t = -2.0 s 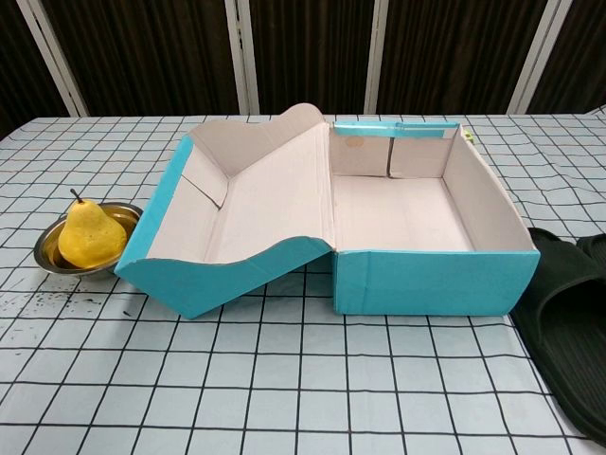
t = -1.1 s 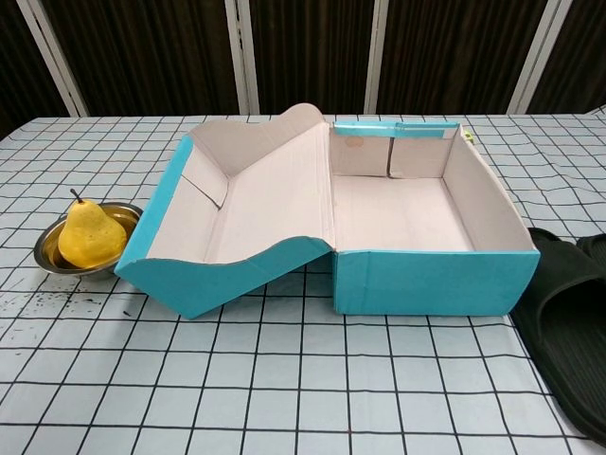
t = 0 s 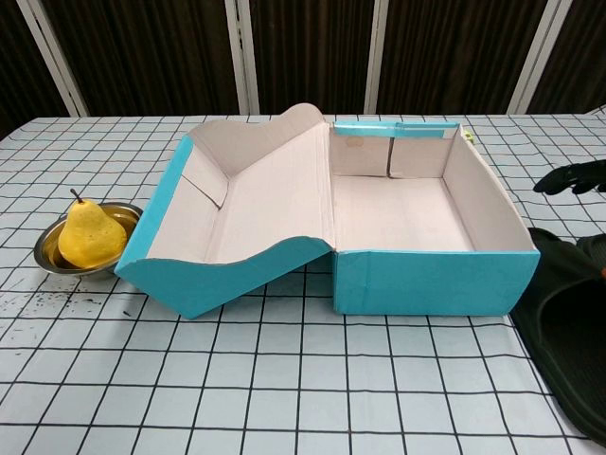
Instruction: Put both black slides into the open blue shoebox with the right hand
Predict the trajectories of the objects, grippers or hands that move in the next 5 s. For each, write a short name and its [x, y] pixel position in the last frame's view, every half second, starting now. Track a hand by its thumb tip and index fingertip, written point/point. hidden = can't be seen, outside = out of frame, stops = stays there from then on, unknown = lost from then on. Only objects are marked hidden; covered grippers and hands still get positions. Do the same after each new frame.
black slide sandal: [580, 324] [580, 324] [580, 324] [578, 326] [580, 320] [584, 295] [588, 237] [589, 155] [514, 98] [401, 64] [396, 86]
robot hand with orange thumb: [601, 273]/[535, 189] [575, 278]/[515, 202] [573, 287]/[520, 215] [567, 290]/[529, 232] [561, 282]/[536, 242] [573, 260]/[549, 230] [600, 203]/[579, 182] [604, 112]/[597, 93] [523, 41]/[502, 26] [402, 5]/[389, 1] [395, 28]/[391, 5]

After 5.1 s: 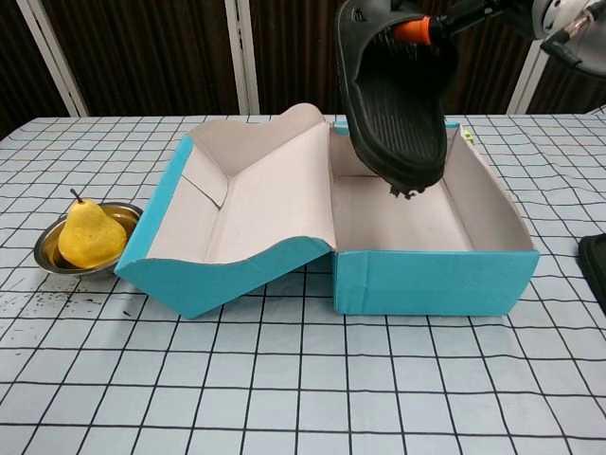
black slide sandal: [395, 90] [399, 128] [397, 158] [394, 182] [400, 200] [410, 216] [410, 214] [405, 214] [409, 224] [408, 234] [407, 237]
blue shoebox with hinged lid: [329, 216] [329, 216] [329, 217] [330, 220] [333, 226] [341, 240] [339, 244] [334, 243] [335, 242] [334, 245] [332, 247]
robot hand with orange thumb: [394, 32]/[392, 6] [398, 79]/[397, 53] [393, 116]/[391, 91] [388, 146]/[384, 122] [392, 170]/[385, 146] [390, 193]/[381, 168] [380, 194]/[370, 171] [371, 197]/[364, 173] [378, 205]/[372, 182] [381, 207]/[374, 184] [389, 201]/[373, 169]

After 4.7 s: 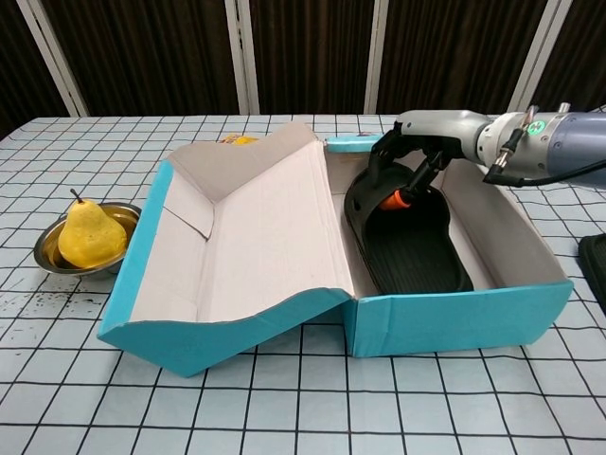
black slide sandal: [406, 235] [407, 238] [400, 233] [396, 228] stops
robot hand with orange thumb: [381, 206]/[374, 183] [394, 198]/[372, 160] [403, 181]/[382, 128] [460, 132]/[445, 63] outside outside outside outside outside outside outside

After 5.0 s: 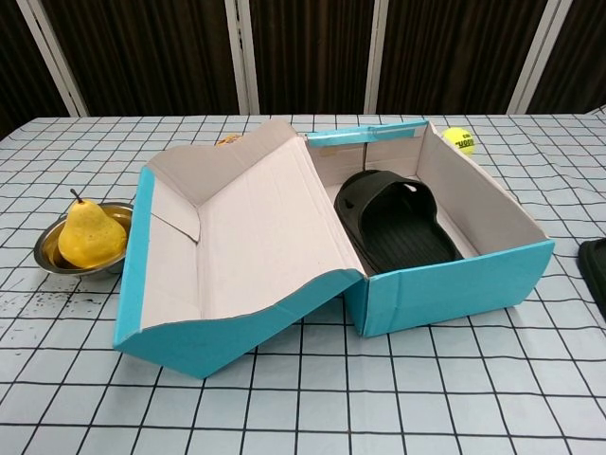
black slide sandal: [600, 277] [603, 195] [597, 83] [490, 99] [440, 132] [429, 162] [436, 186] [438, 196] [435, 199] [427, 198] [424, 198]
robot hand with orange thumb: outside outside outside [506, 123]/[476, 34] [470, 155]/[448, 71] [454, 185]/[434, 107] [457, 209]/[437, 135] [457, 221]/[438, 150] [455, 226]/[435, 157] [450, 228]/[433, 161] [449, 233]/[436, 167]

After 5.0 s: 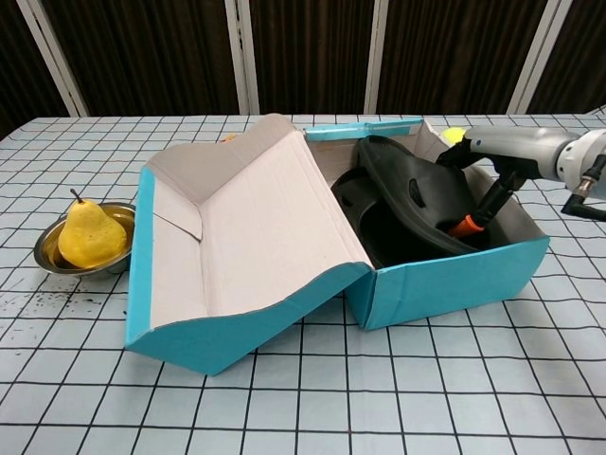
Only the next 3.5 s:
robot hand with orange thumb: [449, 233]/[436, 167] [453, 244]/[436, 177] [448, 246]/[430, 176] [456, 241]/[426, 167] [465, 235]/[422, 159] [482, 220]/[428, 152] outside outside

